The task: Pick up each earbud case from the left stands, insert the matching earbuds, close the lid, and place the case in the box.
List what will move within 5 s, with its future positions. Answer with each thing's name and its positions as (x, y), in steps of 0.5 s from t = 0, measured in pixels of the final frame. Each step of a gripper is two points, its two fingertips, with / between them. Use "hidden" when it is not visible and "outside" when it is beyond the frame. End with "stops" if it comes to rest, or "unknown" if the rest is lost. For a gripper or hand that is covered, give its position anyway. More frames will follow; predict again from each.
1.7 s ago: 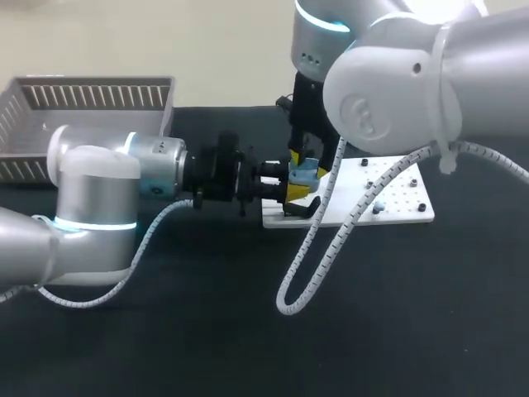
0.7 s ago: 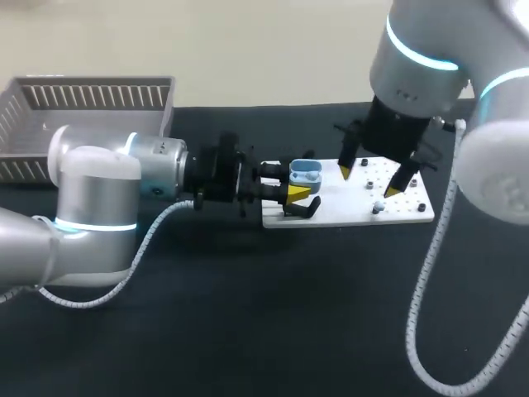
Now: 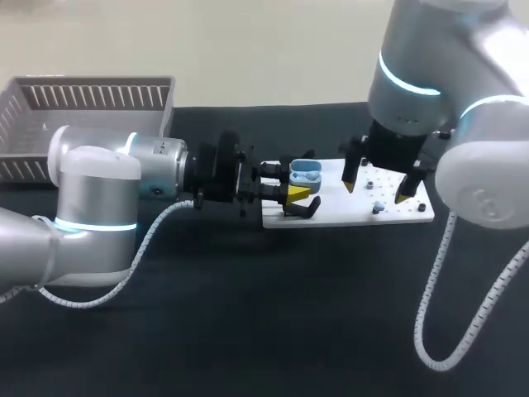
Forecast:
light blue earbud: (379, 206) (379, 206) (379, 206) (379, 206) (379, 206) (379, 199) (363, 186) (338, 183) (330, 182) (317, 179) (306, 174)
robot's right gripper: (355, 190)/(397, 200) (363, 201)/(392, 206) (370, 203)/(392, 208) (371, 209)/(388, 213) (375, 208)/(384, 210) (375, 202)/(385, 204) (360, 182)/(371, 184) (329, 185)/(340, 184) (328, 183)/(339, 183) (311, 180)/(322, 178) (301, 176)/(312, 173)

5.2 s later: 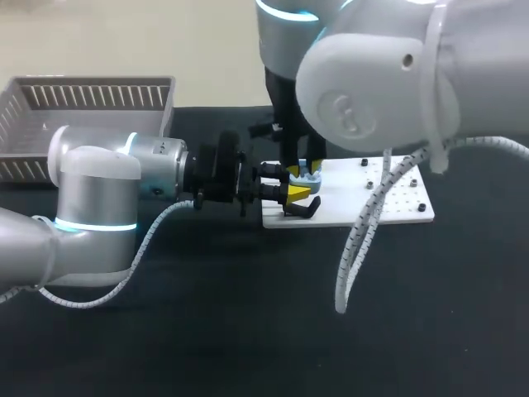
robot's right gripper: (299, 173)/(310, 171) (290, 169)/(300, 167) (292, 170)/(302, 169) (292, 172)/(302, 170) (293, 172)/(303, 170) (294, 173)/(304, 172) (290, 174)/(308, 171) (276, 156)/(331, 149) (304, 132)/(360, 132) (314, 142)/(367, 143) (314, 161)/(366, 162)

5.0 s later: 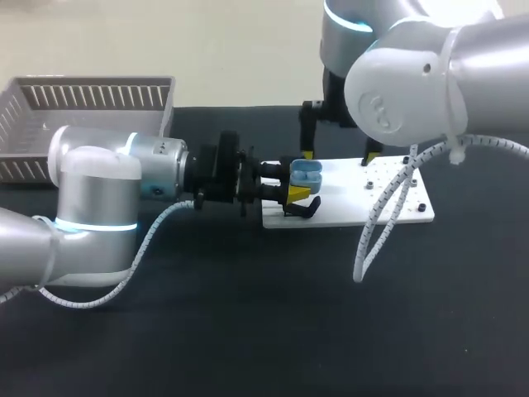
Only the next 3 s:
light blue earbud case: (305, 176) (306, 180) (302, 176) (298, 172) (248, 160) (178, 127) (113, 111)
robot's left gripper: (309, 180)/(309, 193) (309, 180)/(309, 193) (309, 180)/(309, 193) (302, 171)/(302, 184) (250, 160)/(252, 172) (177, 127)/(183, 140) (106, 111)/(115, 122)
robot's right gripper: (314, 161)/(366, 162) (310, 169)/(364, 168) (311, 142)/(368, 140) (320, 158)/(380, 153) (328, 157)/(388, 153) stops

